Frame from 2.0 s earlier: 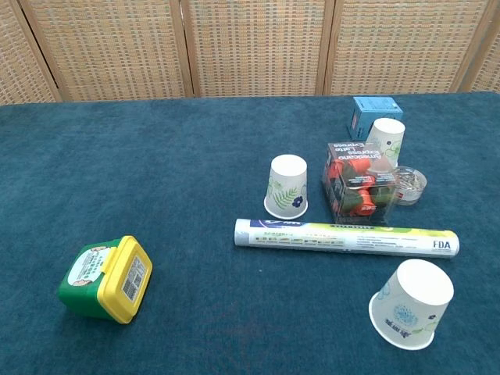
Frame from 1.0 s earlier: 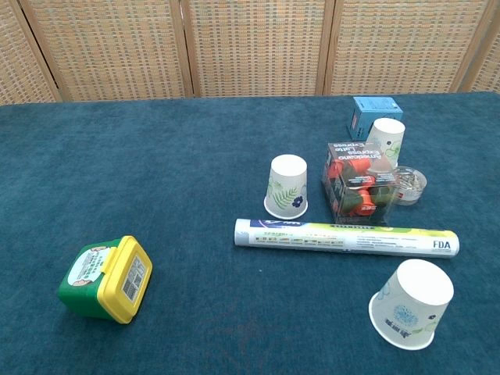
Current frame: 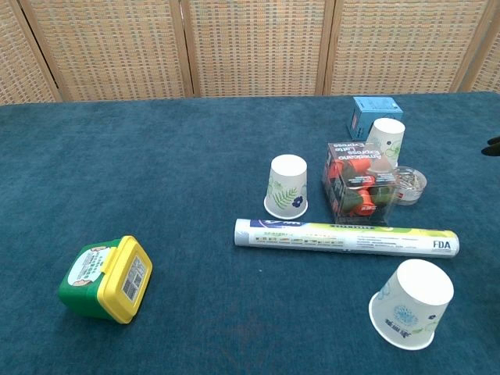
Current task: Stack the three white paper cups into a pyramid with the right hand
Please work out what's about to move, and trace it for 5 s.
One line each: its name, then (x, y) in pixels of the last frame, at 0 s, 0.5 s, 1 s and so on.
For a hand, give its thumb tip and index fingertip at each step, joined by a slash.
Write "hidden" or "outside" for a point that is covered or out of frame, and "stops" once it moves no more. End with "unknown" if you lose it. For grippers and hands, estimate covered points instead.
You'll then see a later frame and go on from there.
white paper cup with blue flower print: (411, 304) (411, 304) (411, 304) (411, 304) (410, 300) (403, 274) (377, 213) (320, 172) (268, 164) (237, 163) (232, 172)
right robot hand: (498, 246)/(482, 152) (488, 295)/(439, 207) (458, 319)/(394, 236) (451, 320)/(397, 249) (445, 317)/(404, 259) (432, 288)/(398, 232) (400, 223)/(372, 171) (337, 180)/(313, 130) (278, 169)/(260, 124) (242, 167)/(229, 125) (234, 177)/(224, 137)

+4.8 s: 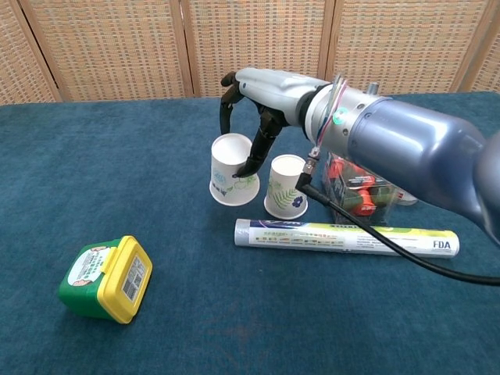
white paper cup with blue flower print: (234, 170) (229, 175) (234, 181) (241, 187) stops
right robot hand: (237, 175)/(225, 134) (231, 180)/(222, 141) (235, 187)/(225, 150) (245, 192)/(231, 155) (247, 190)/(228, 149) (269, 154)/(248, 111) (324, 122)/(305, 80) (378, 128)/(362, 90) (388, 133)/(372, 98) (395, 141)/(378, 109) (395, 147)/(381, 116)

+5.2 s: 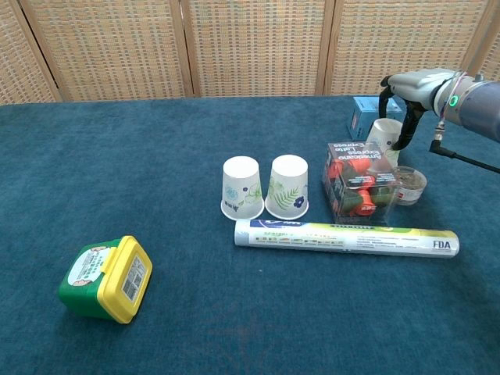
white paper cup with blue flower print: (383, 146) (382, 148) (380, 133) (371, 106) (344, 77) (293, 107) (270, 141) (268, 146) (270, 143) stops
right robot hand: (393, 148)/(382, 118) (391, 152)/(380, 121) (389, 137)/(379, 105) (382, 111)/(372, 76) (359, 82)/(345, 40) (310, 113)/(291, 67) (284, 146)/(266, 103) (279, 153)/(262, 109) (282, 151)/(265, 107) (306, 127)/(277, 66) (392, 89)/(375, 18)

